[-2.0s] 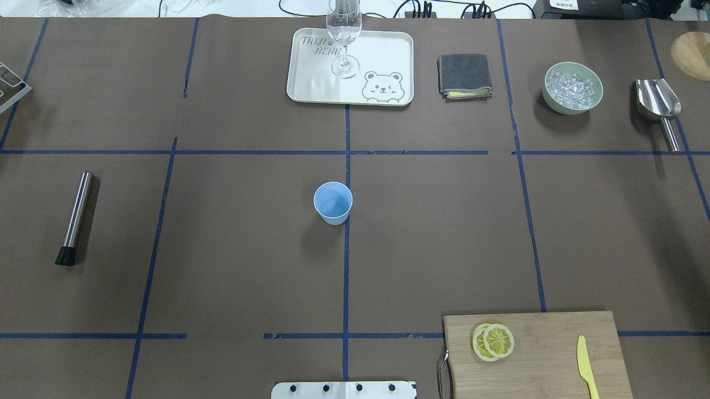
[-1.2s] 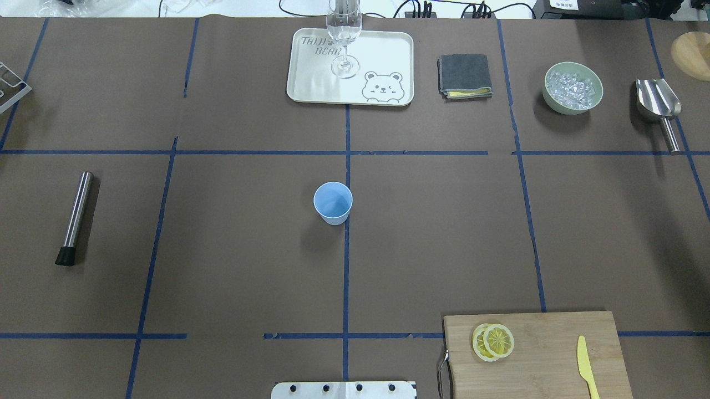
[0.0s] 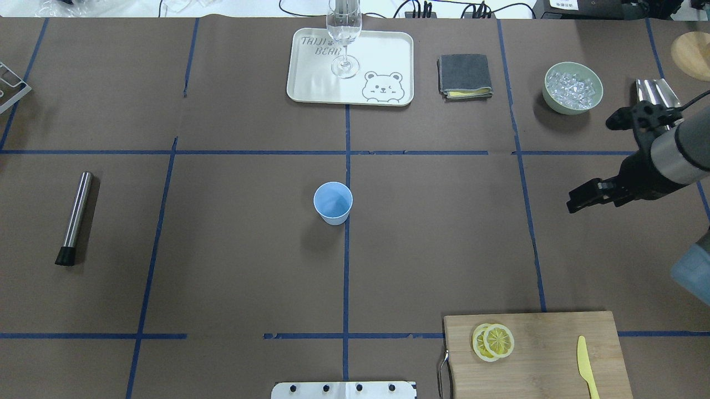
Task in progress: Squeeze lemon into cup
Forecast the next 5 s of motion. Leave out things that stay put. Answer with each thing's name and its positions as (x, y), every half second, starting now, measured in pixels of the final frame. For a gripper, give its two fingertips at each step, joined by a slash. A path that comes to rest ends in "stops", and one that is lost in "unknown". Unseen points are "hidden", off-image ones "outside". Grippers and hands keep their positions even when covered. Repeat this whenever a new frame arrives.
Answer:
robot's right gripper: (568, 211)/(611, 205) (501, 286)/(544, 277) (481, 336)/(521, 319) (476, 349)/(517, 333) (473, 347)/(517, 338) (470, 347)/(515, 339) (472, 347)/(516, 340) (473, 347)/(517, 340) (477, 345)/(509, 340) stops

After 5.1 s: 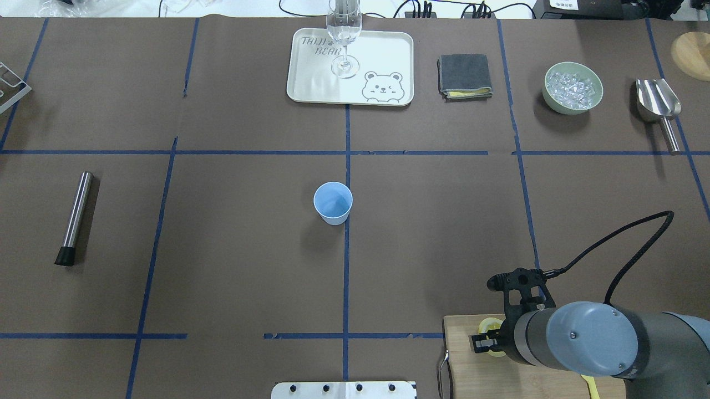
lemon slice: (493, 334) (489, 329) (487, 324) (487, 318) (481, 307) (447, 276) (393, 233) (342, 192) (338, 193) (334, 198) (332, 204)
robot's right gripper: (480, 340)/(509, 336) (478, 334)/(502, 331) (479, 330)/(500, 328) (479, 323)/(500, 321) (471, 304)/(492, 303) (423, 270)/(446, 270) (373, 223)/(395, 224) (333, 187)/(354, 191) (330, 186)/(350, 190) (326, 193)/(347, 196) (321, 192)/(352, 197)

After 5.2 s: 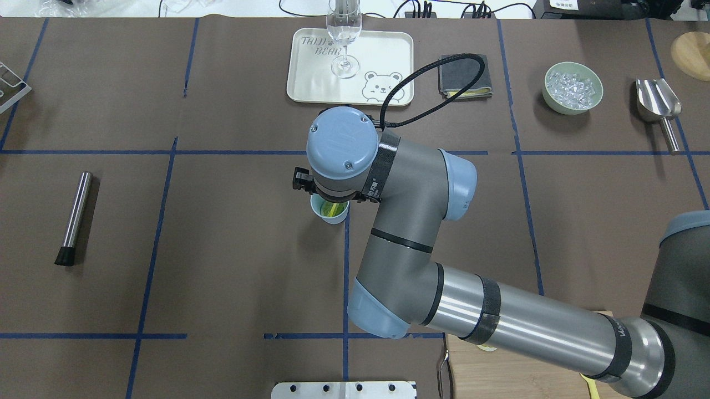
steel muddler with black tip: (74, 219) (74, 219) (74, 219) (74, 219) (74, 219) (88, 207) (110, 187) (162, 174) (269, 155) (305, 149) (321, 154)
robot's left gripper: outside outside outside (32, 185)/(72, 187) (60, 194)/(95, 197) (78, 199)/(91, 201) (94, 182)/(106, 184) (161, 147)/(173, 148) (273, 127)/(287, 130) (302, 121)/(317, 123) (315, 130)/(329, 134)
robot's right gripper: (315, 191)/(357, 197) (315, 188)/(359, 196) (388, 188)/(435, 196) (455, 199)/(502, 201) (462, 201)/(509, 202) (462, 201)/(509, 202) (464, 197)/(511, 199) (477, 194)/(524, 196) (497, 191)/(545, 194) (502, 189)/(551, 192) (504, 189)/(552, 192)

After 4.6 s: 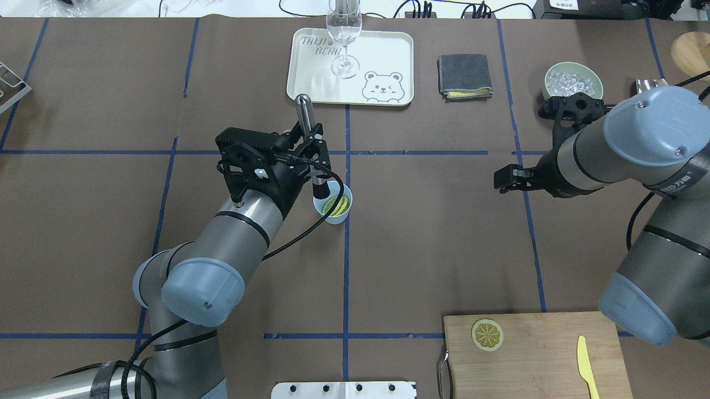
steel muddler with black tip: (313, 149) (324, 156) (330, 166) (332, 172) (331, 170) (310, 159) (288, 147) (234, 141) (139, 159) (94, 192) (88, 211)
robot's left gripper: (305, 124)/(320, 127) (318, 132)/(332, 135) (326, 142)/(340, 146) (328, 151)/(342, 155) (336, 147)/(350, 152) (340, 126)/(356, 132) (290, 113)/(305, 119) (214, 113)/(228, 120) (141, 129)/(153, 135) (99, 169)/(111, 171) (92, 195)/(105, 195)

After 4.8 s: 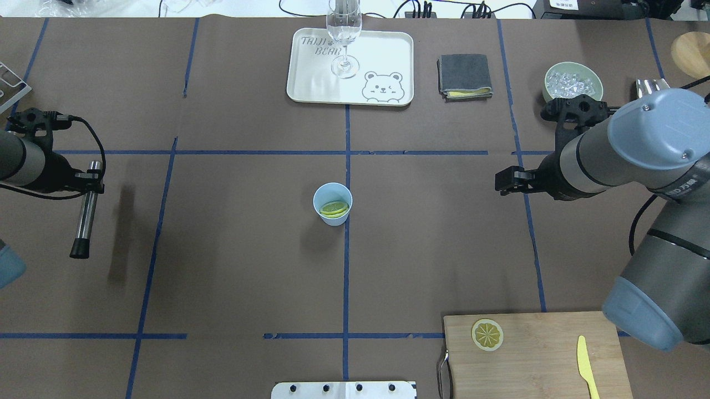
robot's left gripper: (91, 189)/(104, 189) (97, 195)/(109, 194) (98, 193)/(110, 194) (101, 193)/(113, 194) (102, 193)/(117, 194) (89, 188)/(127, 191) (44, 142)/(86, 153) outside outside outside outside
robot's right gripper: (504, 191)/(553, 194) (504, 191)/(553, 194) (504, 191)/(553, 194) (503, 191)/(552, 195) (504, 191)/(552, 195) (504, 191)/(553, 195) (523, 192)/(572, 193) (611, 164)/(661, 158) outside outside outside

